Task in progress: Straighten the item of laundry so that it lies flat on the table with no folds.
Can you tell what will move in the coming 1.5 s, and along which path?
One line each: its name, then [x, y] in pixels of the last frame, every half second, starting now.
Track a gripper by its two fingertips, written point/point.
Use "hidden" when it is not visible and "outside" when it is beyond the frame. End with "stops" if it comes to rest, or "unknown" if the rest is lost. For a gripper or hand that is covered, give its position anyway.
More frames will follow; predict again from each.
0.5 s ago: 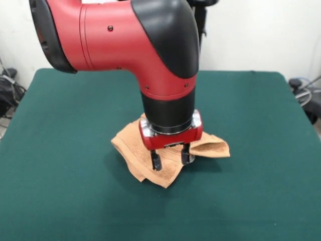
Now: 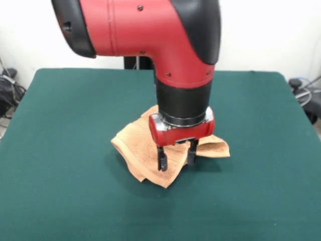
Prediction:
gripper: [187, 164]/[166, 169] [194, 169]/[174, 174] [204, 174]/[185, 180] [214, 178]/[195, 184]

